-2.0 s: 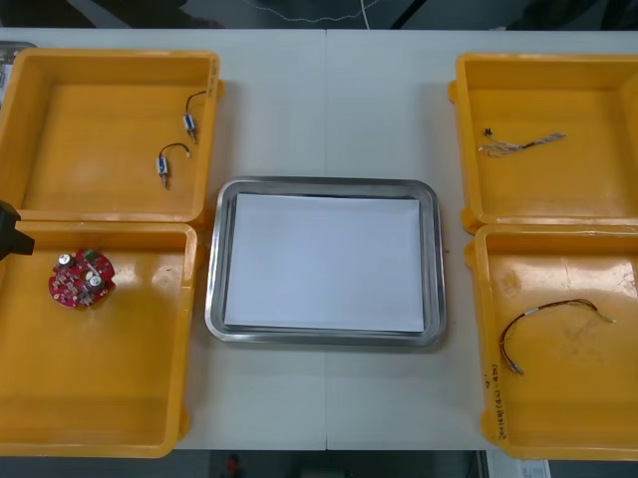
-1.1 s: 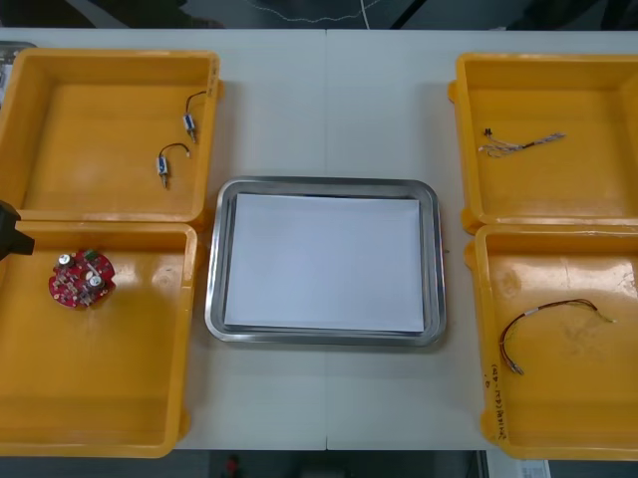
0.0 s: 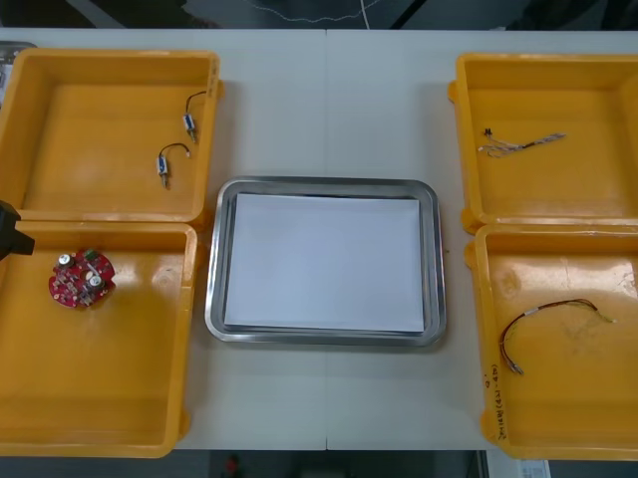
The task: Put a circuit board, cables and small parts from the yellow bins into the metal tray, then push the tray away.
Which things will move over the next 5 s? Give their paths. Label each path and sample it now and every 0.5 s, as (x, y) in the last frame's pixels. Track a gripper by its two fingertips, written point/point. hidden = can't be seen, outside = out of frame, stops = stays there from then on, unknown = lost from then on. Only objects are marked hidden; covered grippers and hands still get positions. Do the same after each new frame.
robot's left gripper: (29, 250)/outside (29, 250)/outside (29, 250)/outside (29, 250)/outside (29, 250)/outside (29, 250)/outside (28, 255)/outside (52, 274)/(15, 270) (60, 295)/(28, 287) (97, 291)/(71, 278) (112, 291)/(86, 278)
robot's right gripper: outside outside outside outside outside outside outside (627, 303)/outside (601, 274)/outside (587, 266)/(619, 290) (559, 280)/(584, 310)

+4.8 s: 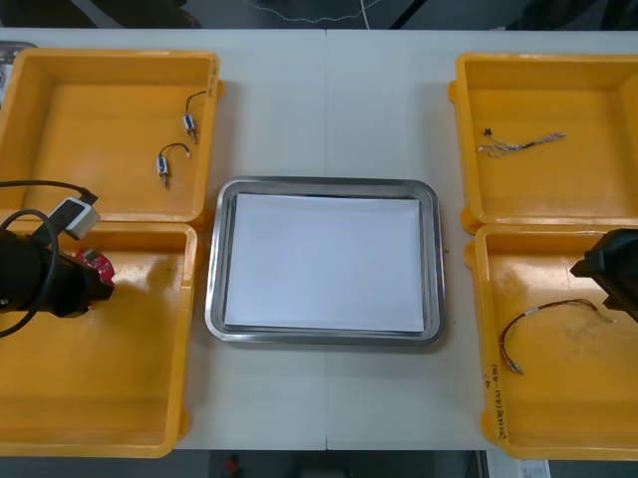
round red circuit board: (82, 279) (82, 279) (82, 279) (84, 280) (90, 283) (81, 277) (67, 269) (70, 261) (142, 257) (211, 258) (250, 274)
red and black cable: (547, 325) (547, 325) (547, 325) (547, 325) (547, 325) (547, 325) (547, 325) (547, 325) (547, 325) (547, 325) (563, 313)
robot's left gripper: (109, 292)/(84, 279) (112, 295)/(86, 283) (118, 288)/(93, 276) (125, 291)/(101, 279) (116, 288)/(109, 284) (101, 299)/(93, 295) (73, 286)/(65, 281) (89, 273)/(81, 265) (169, 269)/(164, 260) (238, 276)/(231, 268) (278, 288)/(271, 280)
robot's right gripper: (574, 273)/(602, 301) (546, 292)/(569, 323) (543, 305)/(566, 336) (536, 306)/(557, 337) (524, 302)/(544, 331) (521, 304)/(538, 333) (517, 304)/(533, 334) (513, 305)/(529, 335) (513, 304)/(527, 334) (518, 313)/(521, 321) (541, 320)/(542, 321)

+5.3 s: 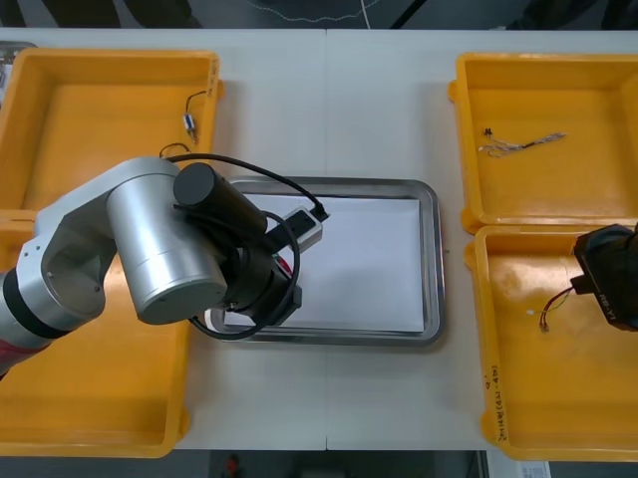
red and black cable: (590, 294) (632, 273) hidden hidden hidden hidden (540, 257) (458, 250) (397, 258) (389, 268) (375, 270)
robot's left gripper: (285, 296)/(278, 288) (286, 302)/(280, 295) (286, 305)/(280, 298) (293, 312)/(272, 289) (285, 294)/(263, 271) (240, 237)/(212, 217) (192, 188)/(160, 178) (170, 170)/(138, 166) (162, 155)/(130, 155) (163, 136)/(133, 139) (171, 153)/(142, 155)
robot's right gripper: (574, 288)/(575, 289) (619, 265)/(619, 266) outside outside outside (628, 284)/(629, 283) (531, 270)/(531, 269) (453, 258)/(453, 257) (405, 254)/(405, 253) (411, 271)/(411, 270) (388, 275)/(388, 274)

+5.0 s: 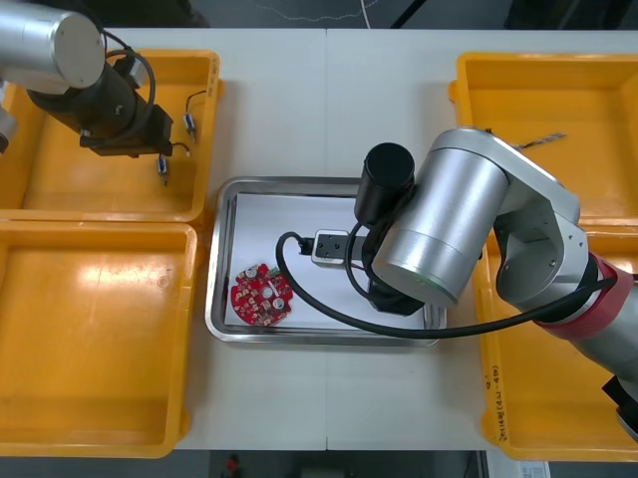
small solenoid with wire: (166, 163) (166, 163) (166, 163) (168, 162) (168, 162) (160, 149) (172, 137) (203, 148) (238, 166) (252, 190) (255, 208)
robot's left gripper: (171, 153)/(142, 155) (180, 163)/(153, 165) (181, 175)/(153, 178) (171, 176)/(162, 177) (171, 176)/(162, 177) (162, 163)/(152, 164) (169, 151)/(159, 151) (205, 160)/(195, 158) (240, 178)/(230, 175) (252, 204)/(243, 201) (254, 222)/(245, 218)
robot's right gripper: (388, 275)/(388, 274) (386, 290)/(387, 289) (379, 305)/(383, 284) (377, 301)/(383, 270) (391, 290)/(398, 257) (389, 256)/(400, 220) (460, 203)/(477, 169) (519, 166)/(543, 139) (552, 124)/(587, 112) (545, 119)/(583, 124) (534, 93)/(560, 115)

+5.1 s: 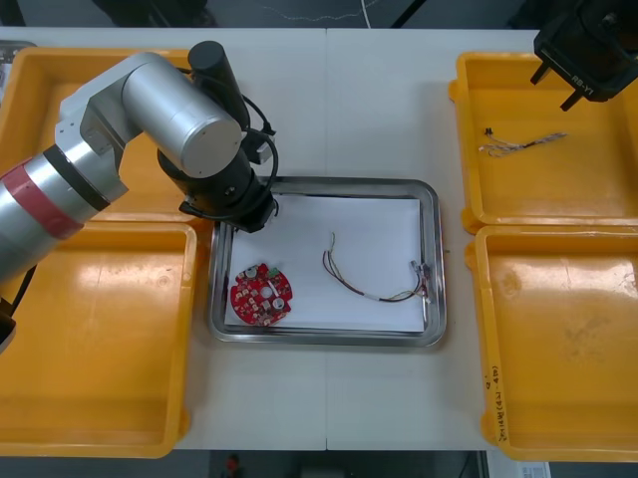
thin white cable bundle: (518, 144) (518, 144) (518, 144) (518, 144) (518, 144) (518, 144) (518, 149) (523, 150) (541, 130) (552, 101) (499, 82)
robot's left gripper: (253, 225)/(245, 221) (267, 233)/(241, 222) (272, 234)/(245, 224) (257, 188)/(226, 184) (225, 131)/(193, 135) (177, 107)/(147, 118) (165, 95)/(138, 109) (165, 97)/(139, 109) (166, 107)/(141, 118) (185, 114)/(160, 125) (196, 115)/(172, 125)
robot's right gripper: (536, 86)/(561, 109) (539, 98)/(557, 123) (530, 112)/(542, 138) (515, 128)/(523, 154) (512, 132)/(520, 158) (514, 146)/(521, 172) (516, 155)/(518, 165) (518, 159)/(518, 159) (539, 128)/(539, 128) (566, 103)/(566, 103) (502, 71)/(502, 71)

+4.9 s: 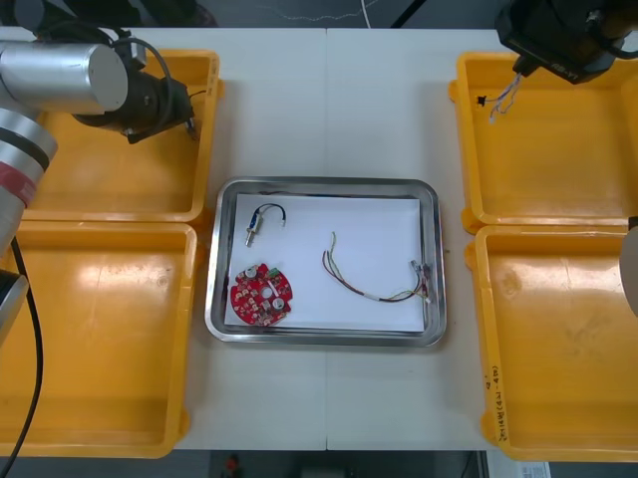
thin white cable bundle: (513, 78) (442, 98) (407, 149) (367, 192) (365, 210) (366, 215) stops
small solenoid with wire: (191, 118) (191, 118) (189, 118) (185, 118) (164, 121) (163, 124) (164, 122) (169, 124) (197, 145) (242, 175) (283, 201)
robot's left gripper: (193, 114)/(169, 125) (200, 118)/(175, 127) (190, 123)/(181, 126) (189, 123)/(181, 126) (170, 127)/(162, 130) (169, 132)/(160, 134) (167, 131)/(157, 132) (171, 127)/(160, 127) (201, 149)/(191, 146) (242, 179)/(232, 175) (286, 207)/(276, 204)
robot's right gripper: (517, 72)/(518, 73) (444, 96)/(445, 96) (422, 163)/(423, 162) (374, 184)/(374, 183) (371, 210)/(371, 210) (373, 236)/(368, 205) (371, 241)/(365, 210) (394, 246)/(386, 211) (413, 240)/(418, 202) (466, 208)/(493, 182) (539, 219)/(575, 206)

